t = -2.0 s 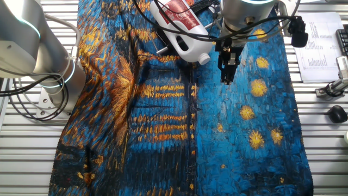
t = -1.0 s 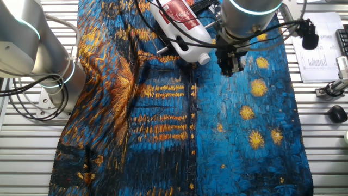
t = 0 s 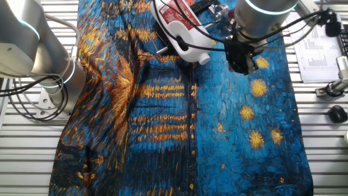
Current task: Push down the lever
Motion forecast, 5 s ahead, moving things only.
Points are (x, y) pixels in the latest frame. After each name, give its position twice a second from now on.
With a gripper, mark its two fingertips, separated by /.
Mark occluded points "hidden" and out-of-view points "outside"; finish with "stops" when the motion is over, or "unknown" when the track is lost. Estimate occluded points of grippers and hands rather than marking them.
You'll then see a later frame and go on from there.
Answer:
gripper: (231, 69)/(231, 69) (239, 72)/(239, 72) (247, 71)/(247, 71) (258, 64)/(258, 64) (261, 57)/(261, 57) (260, 60)/(260, 60) (259, 59)/(259, 59) (256, 49)/(256, 49) (248, 46)/(248, 46) (246, 44)/(246, 44) (242, 37)/(242, 37)

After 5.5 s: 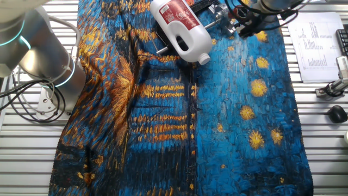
metal lever with red handle: (235, 13) (235, 13) (235, 13) (235, 13) (235, 12) (234, 11) (233, 9) (230, 6) (226, 3) (223, 1) (220, 0)
gripper: (243, 38)/(243, 38) (243, 38)/(243, 38) (244, 37)/(244, 37) (245, 31)/(245, 31) (245, 28)/(245, 28) (244, 25)/(244, 25) (243, 21)/(243, 21) (236, 18)/(236, 18) (234, 9)/(234, 9) (230, 4)/(230, 4) outside

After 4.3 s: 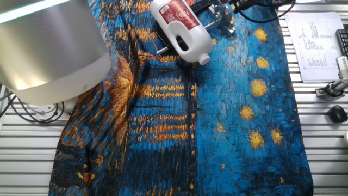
metal lever with red handle: (224, 1) (221, 0) (218, 0) (218, 0) (218, 0) (217, 0) stops
gripper: (233, 8)/(233, 8) (228, 2)/(228, 2) outside outside outside outside outside outside outside outside outside

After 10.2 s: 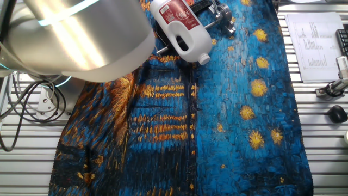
metal lever with red handle: (209, 0) (208, 0) (207, 0) (205, 0) (203, 0) (202, 0) (201, 0) (200, 0) stops

